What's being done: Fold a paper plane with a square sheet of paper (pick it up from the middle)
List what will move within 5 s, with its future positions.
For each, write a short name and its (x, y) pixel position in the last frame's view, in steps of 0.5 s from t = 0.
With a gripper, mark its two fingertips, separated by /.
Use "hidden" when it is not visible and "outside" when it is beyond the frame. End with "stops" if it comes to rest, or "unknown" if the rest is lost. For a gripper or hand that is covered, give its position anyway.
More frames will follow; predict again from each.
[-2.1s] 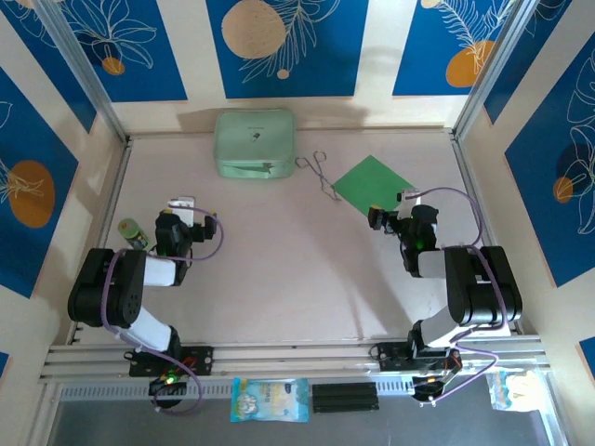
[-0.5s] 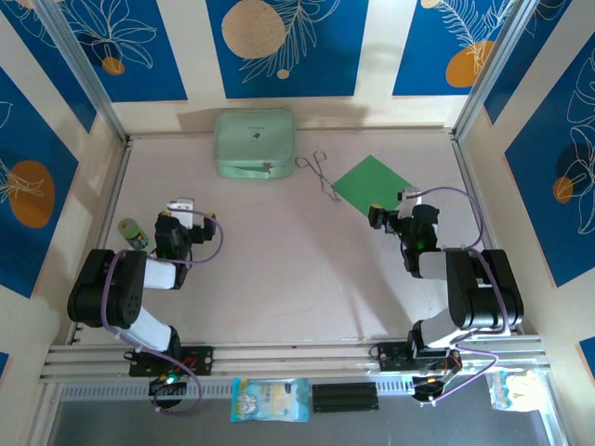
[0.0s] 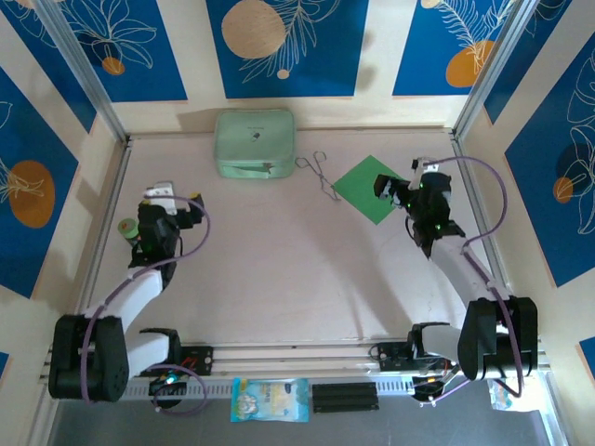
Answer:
green square paper: (374, 189) (374, 189) (378, 198) (378, 208) (362, 221) (347, 235) (324, 245) (290, 251) stops
robot's left gripper: (159, 199)/(193, 195) (177, 206)/(205, 196) (187, 212)/(213, 200) (190, 213)/(214, 200) (196, 217)/(219, 202) (196, 218)/(220, 203) (201, 219)/(225, 205) (219, 225)/(244, 213) (255, 236)/(285, 237) (276, 243)/(304, 252) (275, 248)/(301, 255)
robot's right gripper: (384, 178)/(415, 184) (365, 180)/(389, 195) (359, 181)/(380, 198) (369, 209)/(391, 225) (328, 251)/(356, 259) (325, 226)/(352, 235) (327, 228)/(353, 235) (280, 236)/(305, 236) (333, 213)/(362, 225) (353, 220)/(379, 235) (351, 220)/(377, 235)

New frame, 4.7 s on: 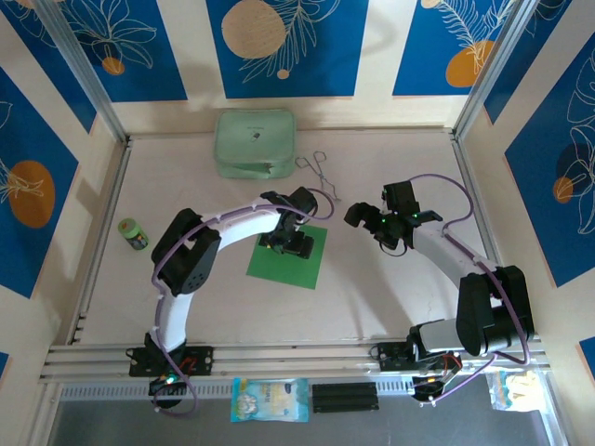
green square paper: (287, 253) (288, 252) (288, 252) (288, 251) (292, 249) (299, 243) (299, 244) (295, 251) (292, 251) stops
robot's left gripper: (274, 246)/(302, 255) (276, 246)/(303, 253) (277, 247)/(302, 254) (278, 248)/(302, 253) (281, 251)/(293, 253) (298, 234)/(304, 233) (288, 243)/(294, 242) (284, 247)/(290, 245) (275, 251)/(288, 248) (271, 254)/(288, 252) (271, 255)/(283, 253)
robot's right gripper: (351, 220)/(377, 235) (351, 220)/(377, 235) (353, 219)/(379, 235) (353, 220)/(379, 235) (352, 219)/(378, 235) (344, 214)/(365, 230) (322, 231)/(333, 239) (304, 240)/(307, 242) (302, 246)/(305, 247) (300, 244)/(304, 246) (315, 226)/(323, 231)

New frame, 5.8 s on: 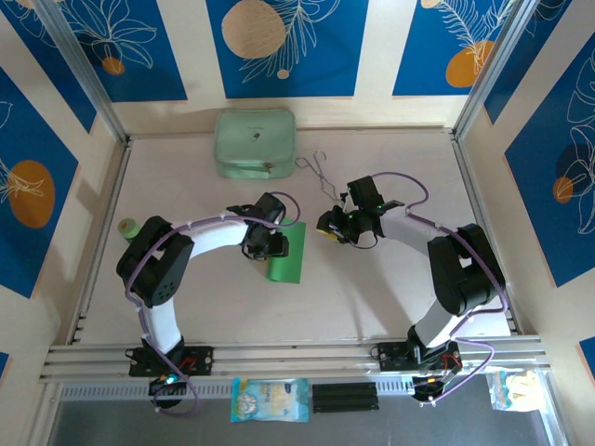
robot's right gripper: (319, 229)/(326, 234) (313, 234)/(320, 238) (304, 242)/(309, 245) (295, 246)/(298, 247) (296, 251)/(298, 252) (297, 252)/(298, 252) (296, 252)/(298, 252) (294, 249)/(298, 250) (302, 232)/(306, 233) stops

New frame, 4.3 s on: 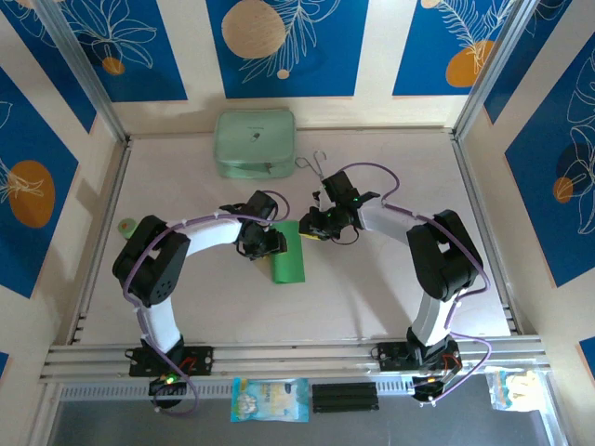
robot's left gripper: (267, 257)/(283, 253) (267, 258)/(283, 255) (267, 258)/(283, 256) (267, 258)/(283, 256) (267, 259)/(283, 255) (267, 258)/(282, 255) (266, 245)/(284, 243) (289, 242)/(293, 241) (283, 253)/(285, 253) (271, 254)/(274, 253) (265, 251)/(268, 249)
robot's right gripper: (301, 233)/(306, 234) (302, 235)/(306, 236) (300, 241)/(303, 242) (298, 250)/(299, 250) stops

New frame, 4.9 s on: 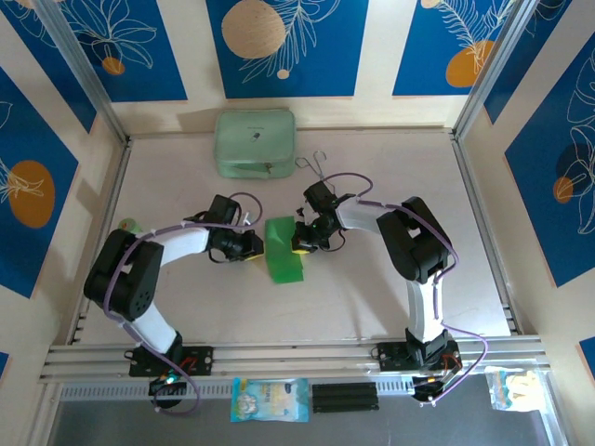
robot's left gripper: (260, 254)/(264, 253) (279, 266)/(282, 265) (275, 273)/(278, 272) (278, 262)/(281, 262) (276, 282)/(279, 281) (276, 263)/(280, 263) (279, 239)/(282, 238) (273, 238)/(276, 237) (265, 229)/(268, 228) (273, 231)/(276, 230) (250, 220)/(253, 218)

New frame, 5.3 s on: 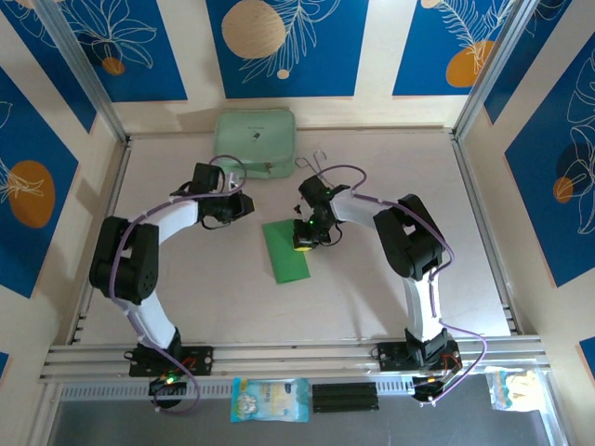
robot's left gripper: (252, 211)/(255, 210) (272, 237)/(275, 236) (271, 238)/(274, 237) (271, 238)/(273, 237) (271, 238)/(274, 237) (271, 238)/(273, 237) (271, 238)/(273, 237) (272, 238)/(274, 237) (275, 236)/(279, 234) (281, 252)/(283, 251) (276, 250)/(279, 249)
robot's right gripper: (300, 249)/(300, 249) (301, 246)/(301, 246) (295, 234)/(296, 234) (279, 254)/(279, 255) (277, 261)/(277, 261) (279, 264)/(279, 264) (288, 280)/(288, 280) (290, 272)/(290, 272) stops

